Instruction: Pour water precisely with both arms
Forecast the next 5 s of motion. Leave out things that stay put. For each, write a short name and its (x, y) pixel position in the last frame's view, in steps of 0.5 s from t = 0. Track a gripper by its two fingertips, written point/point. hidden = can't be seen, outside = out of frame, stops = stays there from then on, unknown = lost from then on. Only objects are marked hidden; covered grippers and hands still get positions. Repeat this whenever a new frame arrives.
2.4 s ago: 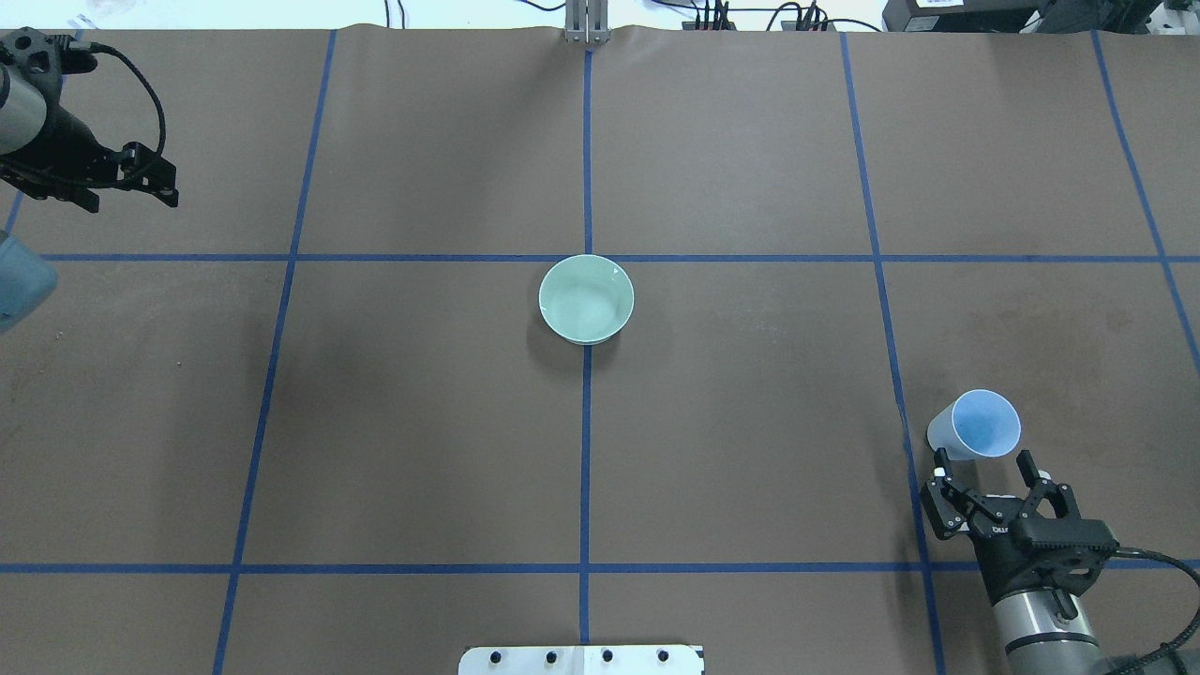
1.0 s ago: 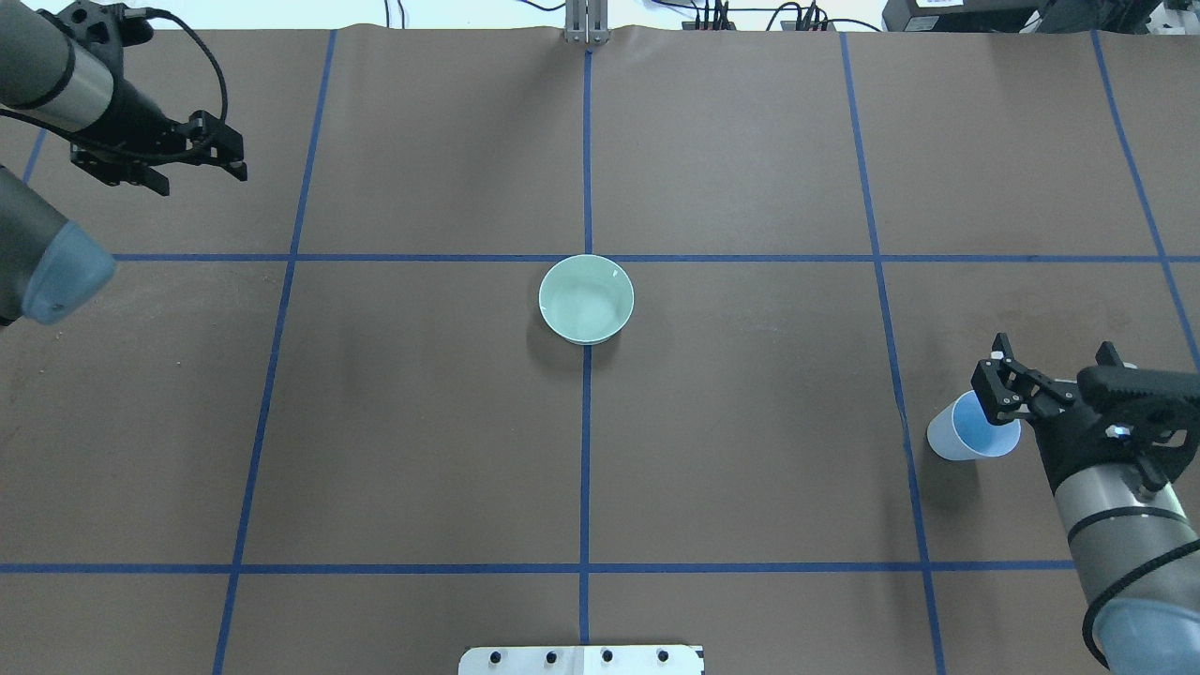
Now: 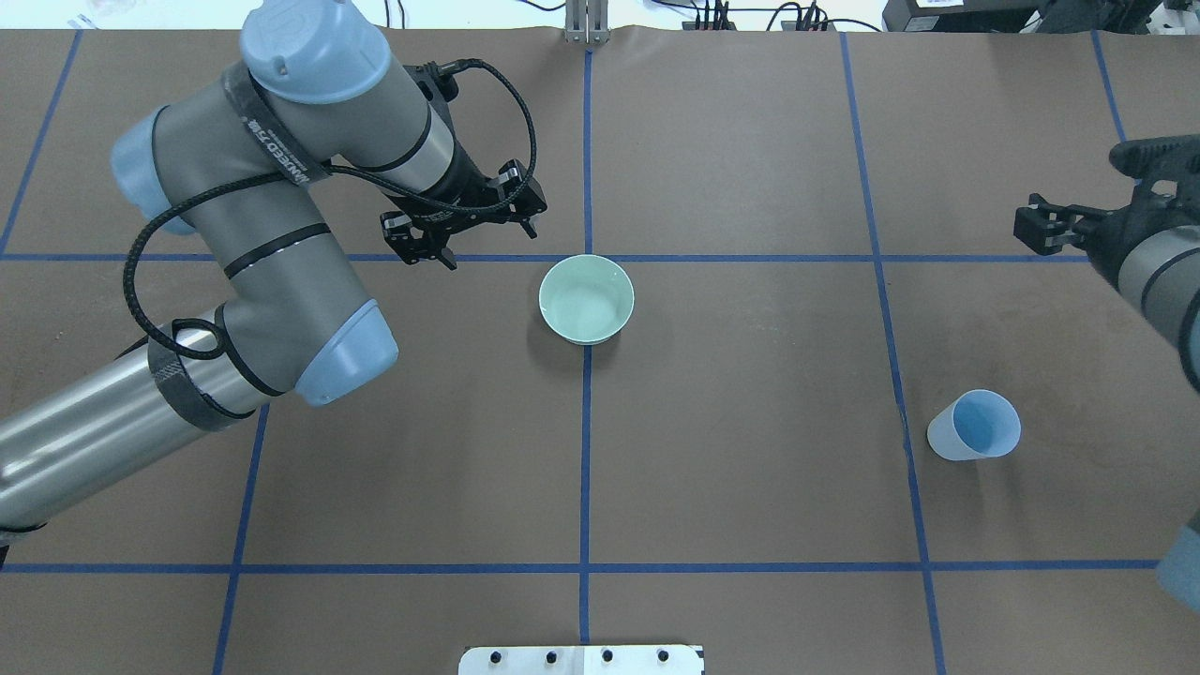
pale green bowl: (587, 300) (587, 300) (587, 300) (587, 300) (587, 300) (536, 261) (478, 220) (256, 230) (179, 270) (114, 312) (117, 329)
robot's left gripper: (456, 261)/(529, 233) (497, 300)/(565, 279) (509, 302)/(573, 283) (522, 306)/(563, 294) (536, 311)/(553, 306) (548, 283)/(550, 282) (430, 233)/(431, 232) (211, 233)/(213, 233) (83, 284)/(85, 284) (74, 324)/(76, 324) (94, 352)/(95, 352)
robot's right gripper: (1034, 203)/(1130, 195) (1106, 172)/(1196, 156) (1185, 193)/outside outside outside outside outside outside outside stops

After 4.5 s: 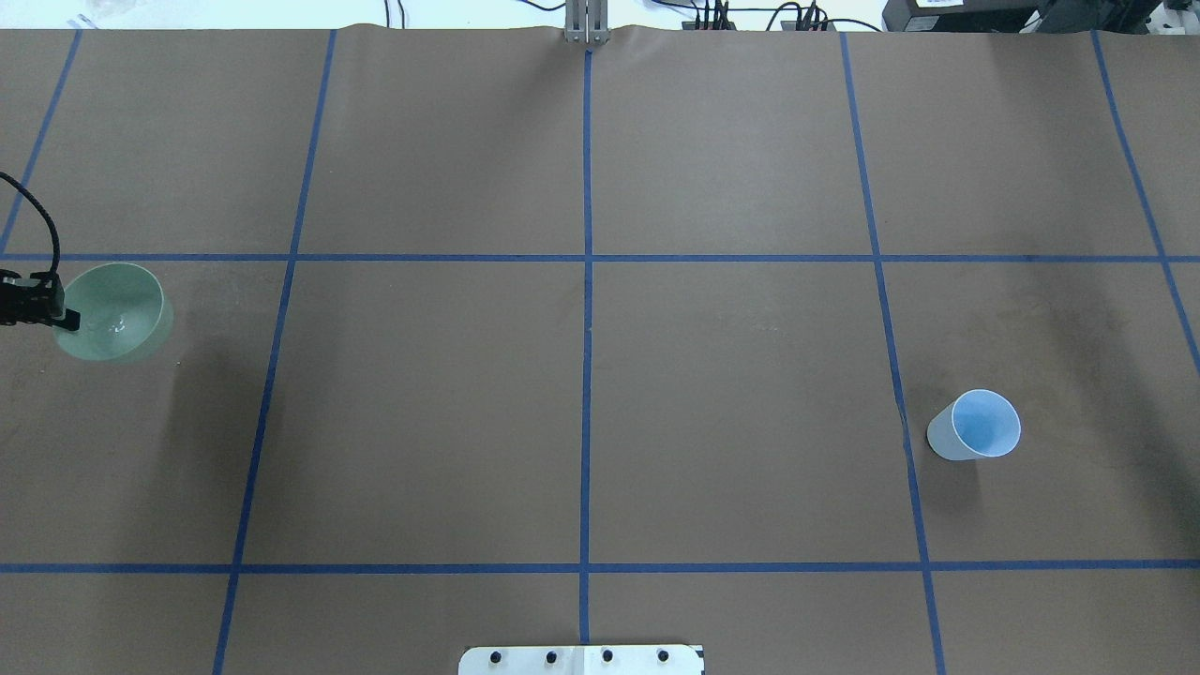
pale green bowl: (114, 311) (117, 328) (120, 346) (122, 358) stops
robot's left gripper: (73, 323)/(74, 323) (94, 352)/(95, 352) (85, 365)/(86, 365) (68, 367)/(95, 362) (48, 348)/(113, 342) outside/(35, 265) outside outside outside outside outside

